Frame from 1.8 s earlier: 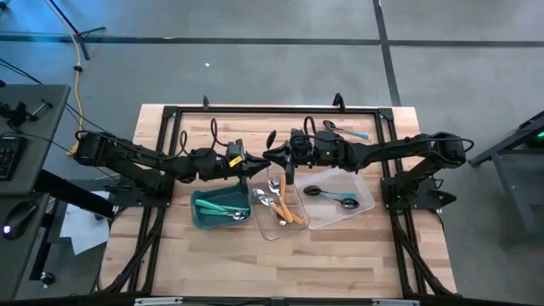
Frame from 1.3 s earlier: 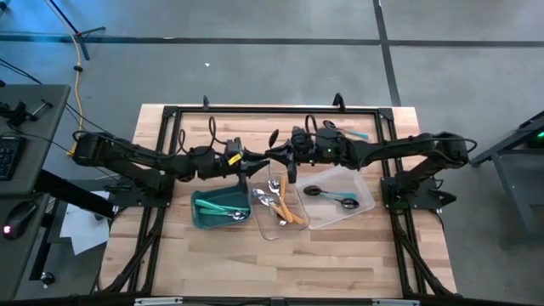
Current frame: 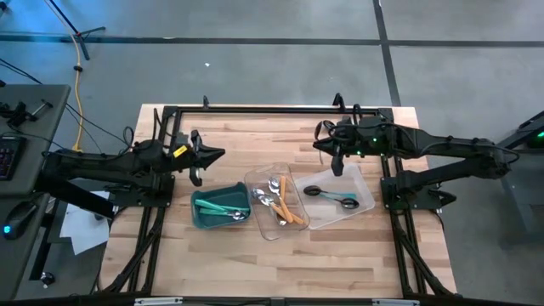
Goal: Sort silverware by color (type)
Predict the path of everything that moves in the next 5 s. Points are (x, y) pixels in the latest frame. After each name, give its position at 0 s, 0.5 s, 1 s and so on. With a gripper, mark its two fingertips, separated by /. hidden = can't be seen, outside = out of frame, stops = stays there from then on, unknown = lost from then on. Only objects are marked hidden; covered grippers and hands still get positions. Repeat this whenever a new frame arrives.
black spoon with teal handle: (320, 144) (331, 174) (334, 196) (329, 199) (328, 201) stops
robot's right gripper: (315, 145)/(315, 144) (328, 178)/(328, 178) (338, 194)/(338, 194) (330, 201)/(330, 201) (328, 203)/(328, 202) (327, 204)/(327, 203) (328, 210)/(330, 200) (333, 204)/(334, 193) (342, 198)/(344, 188) (311, 186)/(314, 176) (295, 155)/(299, 146)

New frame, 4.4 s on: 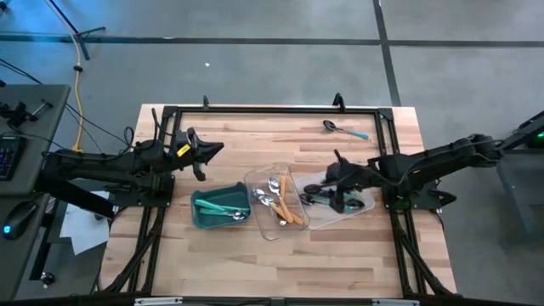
robot's right gripper: (320, 193)/(323, 184) (296, 160)/(300, 151) (294, 154)/(296, 144) (295, 146)/(296, 136) (294, 150)/(294, 142) (294, 149)/(294, 147) (294, 149)/(294, 149) (294, 153)/(294, 153) stops

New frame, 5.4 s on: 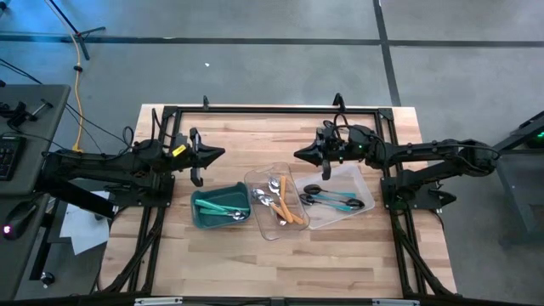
robot's left gripper: (225, 150)/(225, 150) (225, 151)/(225, 151) (225, 150)/(225, 150) (226, 151)/(226, 151) (226, 151)/(226, 151) (226, 152)/(226, 152) (225, 145)/(225, 145) (223, 141)/(223, 141) (223, 140)/(223, 140) (222, 137)/(222, 137) (218, 133)/(218, 133)
robot's right gripper: (294, 154)/(294, 154) (294, 156)/(295, 150) (293, 143)/(296, 138) (326, 106)/(337, 102) (336, 98)/(347, 96) (341, 115)/(352, 114) (340, 133)/(347, 127) (341, 133)/(346, 126) (339, 137)/(343, 130) stops

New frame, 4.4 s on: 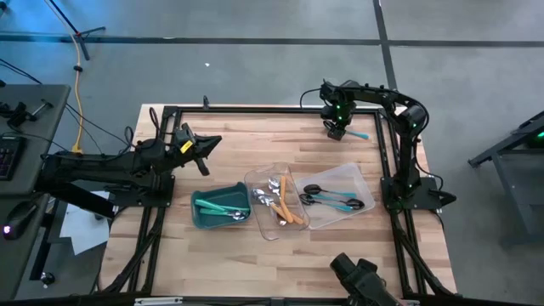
black spoon with teal handle: (345, 130) (345, 131) (344, 132) (344, 133) (339, 133) (313, 129) (290, 125) (293, 127) (294, 136) (292, 146) (291, 153)
robot's left gripper: (222, 137)/(222, 137) (219, 133)/(219, 133) (221, 141)/(221, 141) (221, 141)/(221, 141) (221, 141)/(221, 141) (221, 141)/(221, 141) (224, 142)/(224, 142) (228, 145)/(228, 145) (228, 145)/(228, 145) (230, 156)/(230, 156) (238, 157)/(238, 157)
robot's right gripper: (340, 138)/(344, 130) (340, 138)/(344, 131) (342, 135)/(343, 134) (343, 135)/(343, 135) (341, 136)/(341, 136) (309, 126)/(309, 126) (273, 120)/(273, 120) (280, 124)/(280, 124) (295, 132)/(295, 132) (290, 146)/(290, 146) (289, 154)/(289, 154)

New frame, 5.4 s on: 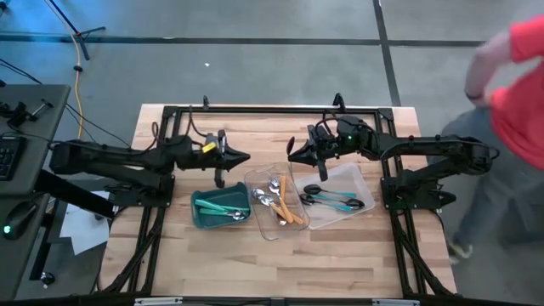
black spoon with teal handle: (291, 159) (291, 159) (291, 159) (291, 159) (291, 159) (291, 159) (295, 160) (306, 165) (334, 174) (337, 187) (333, 194)
robot's right gripper: (289, 159)/(289, 159) (289, 159)/(289, 159) (289, 159)/(289, 159) (289, 158)/(289, 158) (289, 158)/(289, 158) (289, 159)/(289, 159) (289, 159)/(289, 159) (303, 164)/(303, 164) (331, 169)/(331, 169) (334, 188)/(334, 188) (333, 196)/(333, 196)

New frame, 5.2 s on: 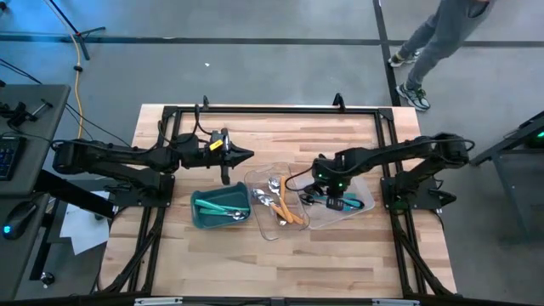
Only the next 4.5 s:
black spoon with teal handle: (329, 192) hidden hidden hidden (326, 181) stops
robot's right gripper: (331, 197)/(331, 197) (330, 199)/(330, 199) (330, 199)/(331, 198) (330, 200)/(331, 196) (331, 202)/(332, 194) (335, 186)/(336, 178) (337, 178)/(338, 170) (295, 148)/(297, 140) (293, 147)/(294, 139) (296, 146)/(296, 145)

